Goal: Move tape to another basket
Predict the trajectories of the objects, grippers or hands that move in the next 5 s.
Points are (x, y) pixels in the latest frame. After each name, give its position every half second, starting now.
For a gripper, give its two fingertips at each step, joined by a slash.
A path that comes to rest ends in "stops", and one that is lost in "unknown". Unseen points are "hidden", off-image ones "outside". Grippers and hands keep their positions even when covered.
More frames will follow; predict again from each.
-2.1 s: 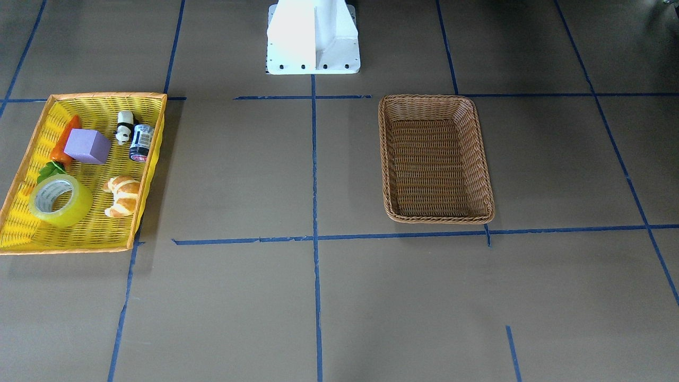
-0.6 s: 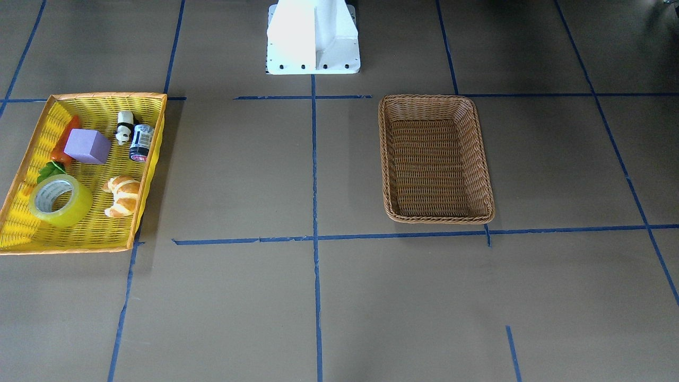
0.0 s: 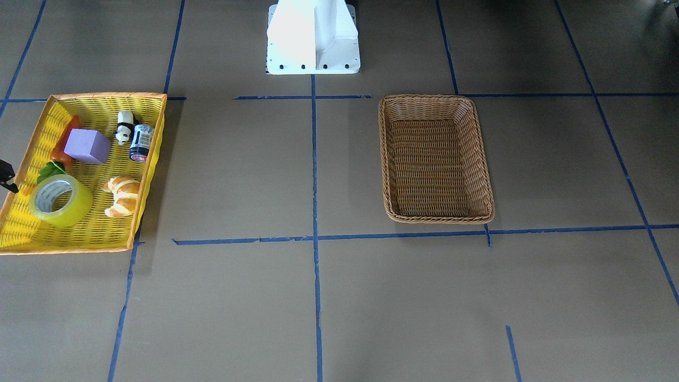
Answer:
yellow tape roll: (60, 201) (60, 201) (60, 201) (61, 201) (61, 201) (58, 202) (47, 205) (47, 205) (51, 203) (90, 200) (138, 170)
robot's left gripper: outside outside outside outside outside outside outside outside outside outside/(656, 157) (612, 164)/(579, 152)
robot's right gripper: (20, 192)/outside (48, 196)/(5, 218) (59, 197)/(19, 219) (65, 203)/(26, 224) (63, 209)/(37, 223) (56, 214)/(48, 219) (35, 218)/(26, 223) (28, 215)/(18, 218) (44, 209)/(35, 211) (90, 205)/(82, 208) (139, 186)/(133, 189)

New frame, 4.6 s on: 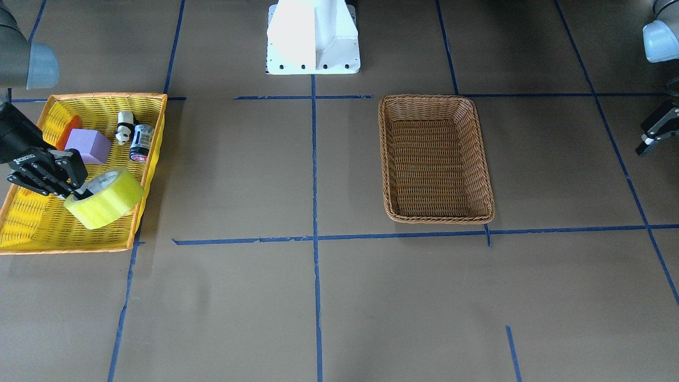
yellow tape roll: (104, 198) (152, 158) (194, 118) (219, 77) (245, 36) (267, 4) (276, 1) (282, 0) (285, 0) stops
robot's left gripper: (677, 169)/(635, 158) (583, 156)/(553, 143) (483, 119)/(461, 92) (428, 71)/(414, 33) (378, 24)/outside outside outside outside outside outside outside
robot's right gripper: (105, 201)/(97, 204) (153, 177)/(147, 181) (188, 135)/(184, 142) (224, 84)/(222, 92) (262, 34)/(261, 43) (277, 7)/(277, 17) (285, 2)/(285, 12) (287, 0)/(287, 10) outside/(291, 7) stops

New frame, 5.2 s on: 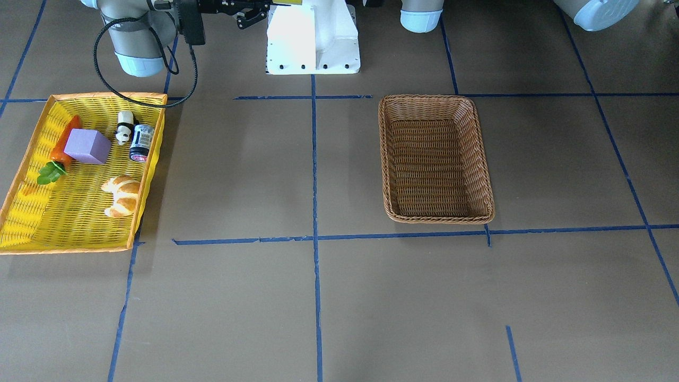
yellow tape roll: (287, 0) hidden hidden hidden hidden hidden (378, 109) (410, 125) (444, 144) (440, 148) (436, 152)
robot's left gripper: outside outside outside outside outside (305, 37)/(301, 29) (340, 101)/(334, 97) (390, 135)/(383, 134) (424, 155)/(417, 155) (427, 162)/(412, 162) (466, 142)/(427, 136)
robot's right gripper: outside/(293, 6) outside/(292, 11) outside/(283, 22) outside/(270, 21) outside/(248, 36) (207, 56)/(192, 88) (172, 113)/(145, 131) (128, 149)/(89, 163) (35, 153)/outside outside outside

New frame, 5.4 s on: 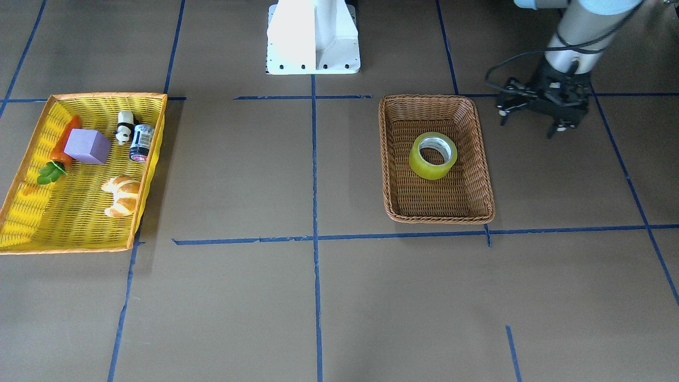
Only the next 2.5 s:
robot's left gripper: (544, 139)/(500, 128) outside/(653, 136) outside outside outside outside

